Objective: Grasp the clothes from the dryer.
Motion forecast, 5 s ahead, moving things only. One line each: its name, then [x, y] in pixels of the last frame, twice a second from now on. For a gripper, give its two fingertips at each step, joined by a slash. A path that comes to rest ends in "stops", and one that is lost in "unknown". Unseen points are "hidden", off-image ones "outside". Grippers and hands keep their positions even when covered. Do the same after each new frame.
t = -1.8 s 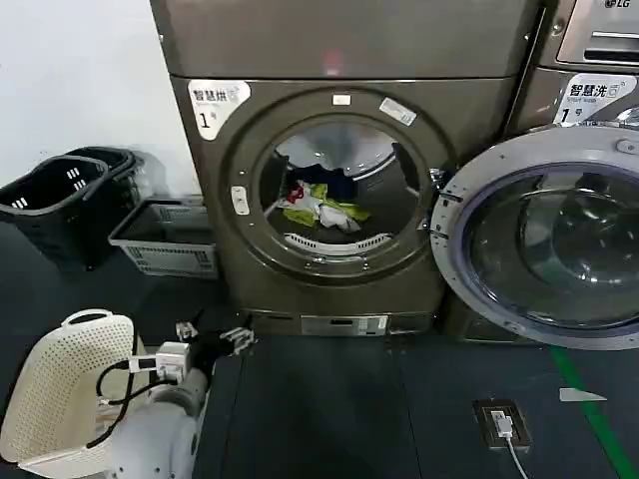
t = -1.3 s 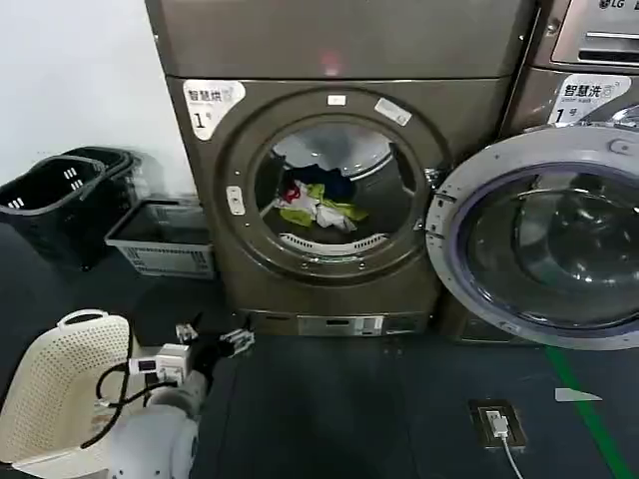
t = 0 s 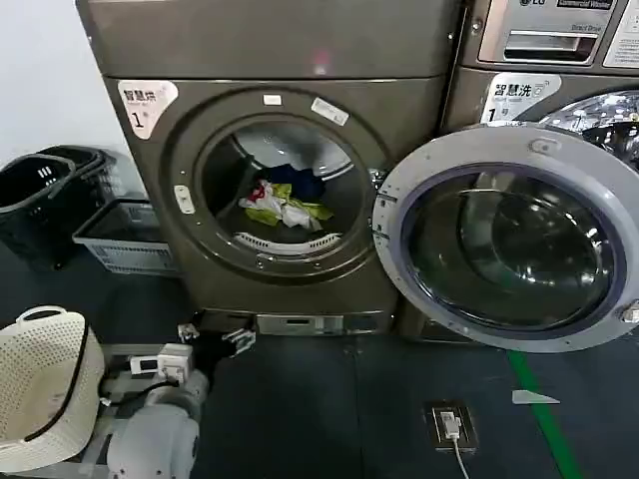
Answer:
yellow-green and white clothes: [285, 206] [278, 206] [272, 206] [270, 213] [268, 220] [268, 229] [266, 237] [265, 247] [262, 259] [259, 271] [257, 280]

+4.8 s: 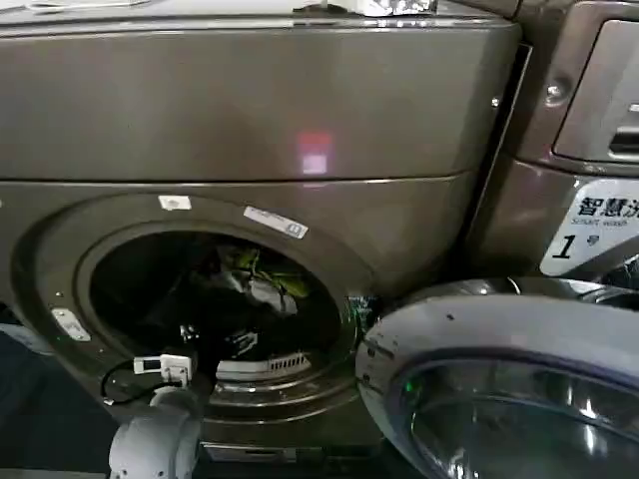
yellow-green and white clothes: [258, 277] [255, 285] [255, 287] [254, 286] [254, 286] [254, 286] [253, 287] [251, 290] [248, 295] stops
left gripper: [206, 308]/[254, 315] [206, 305]/[252, 312] [209, 287]/[250, 295] [214, 261]/[249, 270] [218, 249]/[249, 258] [217, 255]/[246, 265] [216, 265]/[244, 274] [216, 274]/[243, 281] [219, 280]/[243, 285] [228, 280]/[243, 283] [231, 277]/[239, 280]

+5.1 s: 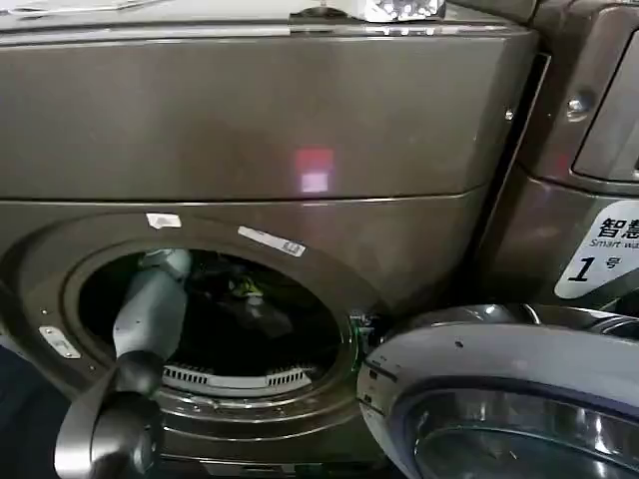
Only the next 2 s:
left gripper: [232, 276]/[239, 279] [233, 255]/[239, 258] [233, 234]/[239, 237] [229, 218]/[235, 221] [231, 218]/[237, 221]

